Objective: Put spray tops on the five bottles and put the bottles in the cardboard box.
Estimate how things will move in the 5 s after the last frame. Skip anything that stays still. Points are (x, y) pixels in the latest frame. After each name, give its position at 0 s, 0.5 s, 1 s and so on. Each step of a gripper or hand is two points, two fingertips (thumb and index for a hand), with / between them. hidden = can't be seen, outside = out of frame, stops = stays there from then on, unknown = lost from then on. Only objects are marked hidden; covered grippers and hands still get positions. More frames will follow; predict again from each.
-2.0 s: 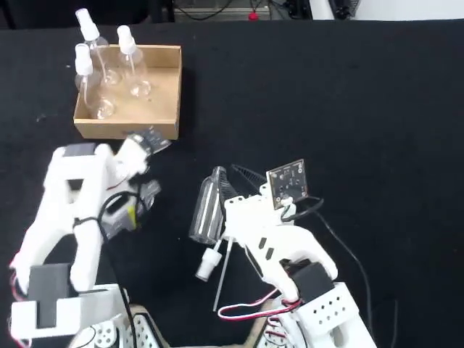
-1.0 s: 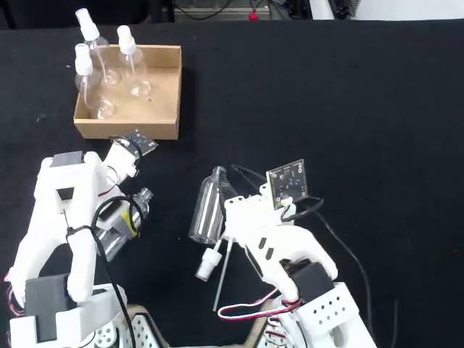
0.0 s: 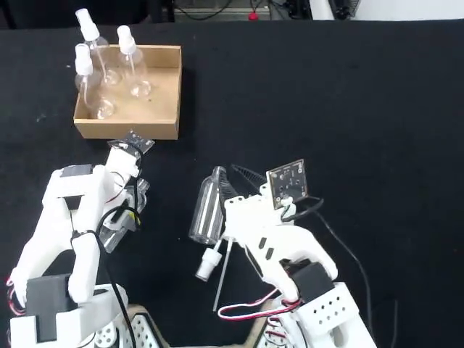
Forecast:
clear plastic bottle: (120, 217) (133, 202) (128, 199) (123, 199) stops
left gripper: (111, 207)/(139, 224) (121, 193)/(156, 204) (116, 193)/(153, 199) (111, 193)/(148, 198) stops
right gripper: (220, 172)/(231, 165) (224, 179)/(236, 173) (210, 199)/(226, 192) (229, 214)/(245, 207) (232, 226)/(248, 221) (225, 229)/(241, 223) (233, 230)/(249, 226) (245, 231)/(261, 228) (245, 230)/(261, 228) (241, 230)/(257, 227) (237, 229)/(253, 226)

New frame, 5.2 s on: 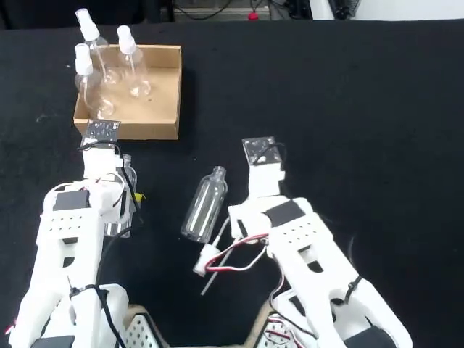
clear plastic bottle: (123, 199) (123, 199) (123, 199) (123, 199) (123, 199) (123, 199) (123, 199) (123, 199) (123, 199) (123, 199) (132, 195)
white spray top with tube: (233, 244) (240, 243) (247, 242) (284, 216) (277, 207) (277, 207) (277, 207) (277, 207) (275, 207) (274, 207) (276, 162)
left gripper: (109, 193)/(145, 197) (109, 193)/(145, 197) (109, 193)/(145, 197) (109, 193)/(145, 197) (109, 193)/(145, 197) (109, 193)/(145, 197) (109, 193)/(145, 197) (109, 193)/(145, 197) (109, 193)/(145, 197) (109, 193)/(145, 197) (117, 187)/(156, 193)
right gripper: (235, 229)/(251, 225) (235, 228)/(250, 223) (235, 228)/(250, 220) (271, 202)/(285, 196) (265, 193)/(281, 188) (265, 192)/(281, 187) (265, 192)/(280, 187) (265, 192)/(280, 188) (264, 192)/(279, 188) (262, 193)/(278, 189) (270, 140)/(289, 140)

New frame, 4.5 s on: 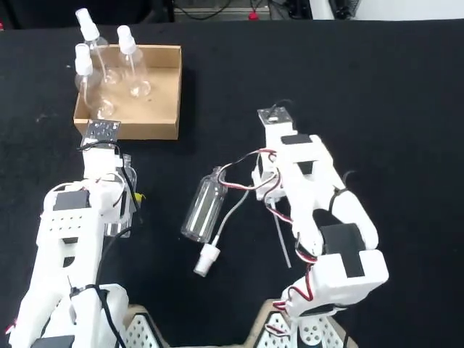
clear plastic bottle: (123, 199) (132, 195) (141, 191) (142, 201) (141, 215) (140, 229) (140, 229) (141, 225) (142, 224) (143, 224) (146, 226)
white spray top with tube: (274, 207) (276, 162) (279, 116) (275, 122) (269, 141) (264, 159) (265, 164) (268, 165) stops
left gripper: (109, 193)/(145, 197) (117, 187)/(156, 193) (125, 181)/(167, 189) (126, 191)/(168, 200) (125, 206)/(166, 216) (125, 220)/(164, 232) (125, 222)/(166, 234) (125, 220)/(169, 232) (127, 216)/(170, 228) (129, 211)/(172, 223) (135, 209)/(175, 224)
right gripper: (262, 193)/(278, 189) (270, 140)/(289, 140) (278, 87)/(299, 91) (274, 94)/(295, 98) (266, 116)/(286, 118) (258, 138)/(277, 139) (260, 142)/(279, 144) (263, 143)/(283, 145) stops

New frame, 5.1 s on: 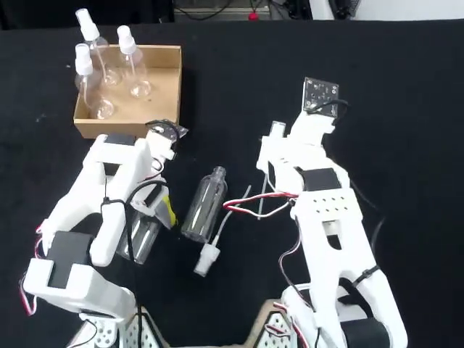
clear plastic bottle: (146, 227) (145, 225) (157, 216) (169, 207) (173, 201) (168, 199) stops
white spray top with tube: (270, 165) (270, 165) (283, 152) (297, 139) (289, 129) (250, 116) (212, 105) (195, 100) (189, 102) (184, 111) (179, 125)
left gripper: (136, 209)/(176, 224) (138, 207)/(169, 223) (147, 195)/(182, 210) (157, 183)/(196, 197) (159, 175)/(200, 188) (152, 174)/(194, 186) stops
right gripper: (265, 143)/(284, 145) (265, 143)/(284, 145) (280, 128)/(300, 133) (295, 113)/(315, 120) (285, 103)/(307, 109) (241, 92)/(267, 92) (202, 82)/(227, 80) (184, 79)/(210, 75) (178, 81)/(205, 77) (173, 90)/(198, 86) (169, 104)/(191, 100)

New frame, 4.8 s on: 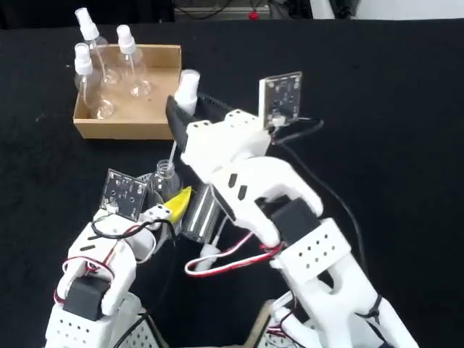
clear plastic bottle: (167, 198) (167, 199) (167, 199) (166, 200) (166, 200) (166, 202) (169, 205) (166, 203) (162, 200) (156, 178) (150, 157)
white spray top with tube: (181, 117) (176, 137) (172, 155) (170, 163) (169, 171) (169, 174) (171, 178) (168, 180) (164, 182) (156, 162) (148, 142)
left gripper: (152, 173)/(191, 186) (153, 173)/(193, 188) (154, 174)/(193, 189) (153, 174)/(193, 189) (153, 175)/(192, 189) (154, 177)/(192, 192) (157, 180)/(195, 196) (154, 178)/(193, 192) (150, 175)/(190, 186) (142, 153)/(183, 161) (134, 131)/(177, 137)
right gripper: (170, 96)/(194, 92) (166, 117)/(188, 112) (162, 136)/(182, 130) (158, 145)/(179, 137) (155, 154)/(175, 144) (155, 158)/(175, 148) (158, 162)/(178, 152) (155, 168)/(178, 155) (152, 174)/(178, 157) (175, 174)/(195, 161) (197, 174)/(213, 165)

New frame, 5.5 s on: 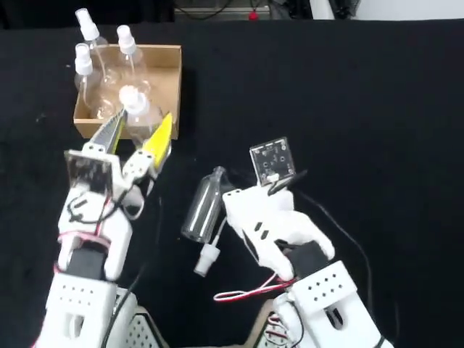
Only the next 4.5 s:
clear plastic bottle: (144, 135) (138, 107) (135, 85) (144, 83) (147, 76) (149, 70) (152, 69) (155, 68) (156, 68) (154, 64)
white spray top with tube: (140, 123) (133, 96) (131, 73) (141, 70) (144, 63) (146, 58) (150, 58) (154, 58) (155, 58) (152, 54)
left gripper: (125, 109)/(170, 112) (118, 84)/(162, 86) (115, 64)/(157, 65) (128, 63)/(167, 66) (130, 56)/(169, 60) (133, 50)/(171, 54) (137, 48)/(174, 52) (141, 48)/(176, 53) (142, 49)/(177, 53) (139, 46)/(174, 49)
human hand: outside outside outside outside outside outside (130, 346)/(123, 325) (118, 347)/(138, 325) (123, 341)/(140, 312) (112, 331)/(132, 306)

